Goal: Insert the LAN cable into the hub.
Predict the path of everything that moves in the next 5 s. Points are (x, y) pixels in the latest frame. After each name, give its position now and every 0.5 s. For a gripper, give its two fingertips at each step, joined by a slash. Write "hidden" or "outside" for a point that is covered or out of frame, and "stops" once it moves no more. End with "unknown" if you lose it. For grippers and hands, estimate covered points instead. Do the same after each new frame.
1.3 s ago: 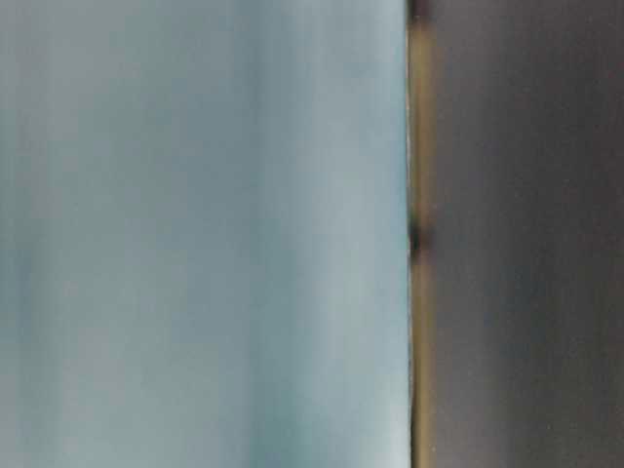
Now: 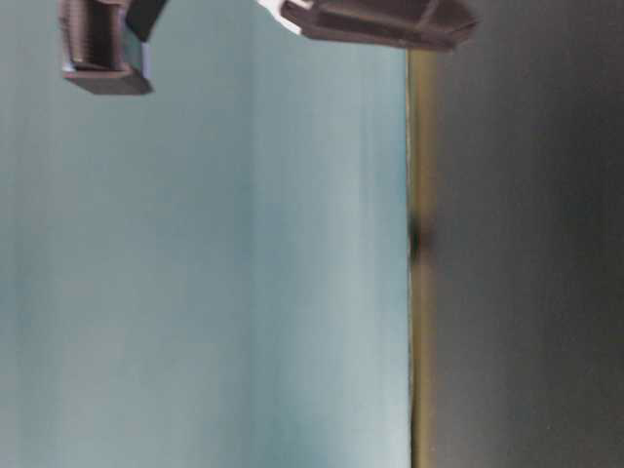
blue LAN cable: hidden hidden hidden hidden hidden hidden (603, 177) (597, 166) (596, 165) (600, 177) (605, 189)
grey USB hub: hidden hidden hidden hidden hidden (602, 384) (588, 379) (564, 372) (561, 369) (570, 369) (576, 368)
left gripper: outside outside outside (622, 427)/(622, 463) (604, 424)/(621, 447) (579, 420)/(616, 426) (563, 409)/(603, 419) (542, 388)/(580, 399) (540, 381)/(578, 392) (549, 382)/(588, 394) (555, 378)/(594, 390)
right gripper: (453, 45)/(476, 25) (459, 68)/(497, 35) (483, 83)/(530, 46) (534, 88)/(582, 60) (584, 115)/(611, 93) (622, 144)/(622, 130) (619, 152)/(622, 149) (596, 182)/(612, 183) (587, 201)/(608, 206) (593, 211)/(613, 216) (601, 217)/(621, 221)

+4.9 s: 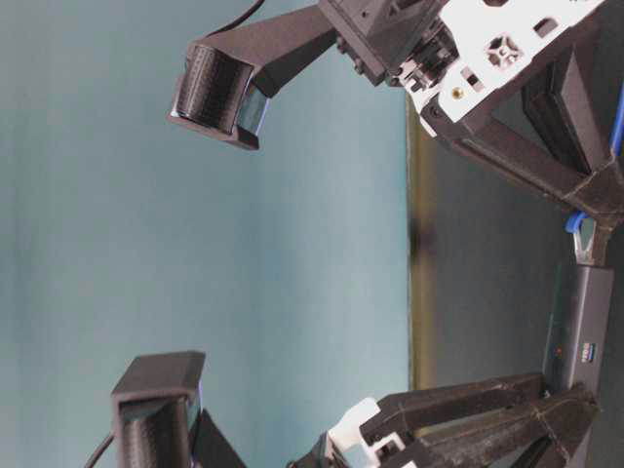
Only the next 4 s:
blue LAN cable: (605, 188) (608, 191) (606, 205) (599, 183) (603, 194) (614, 265) (607, 230) (615, 236) hidden
grey USB hub: (574, 369) (583, 364) (573, 350) (563, 350) (585, 364) (602, 375) (585, 371) (616, 366) hidden
left gripper: (553, 379)/(592, 392) (564, 371)/(602, 384) (556, 346)/(593, 359) (548, 344)/(585, 355) (567, 367)/(606, 380) (584, 391)/(622, 407) (566, 373)/(605, 386) (585, 359)/(622, 375) (571, 414)/(622, 456)
right gripper: (600, 217)/(620, 221) (606, 214)/(622, 217) (611, 206)/(622, 211) (595, 219)/(617, 225) (595, 211)/(614, 211) (612, 171)/(622, 162) (622, 139)/(622, 124) (622, 138)/(622, 123) (622, 103)/(622, 78)

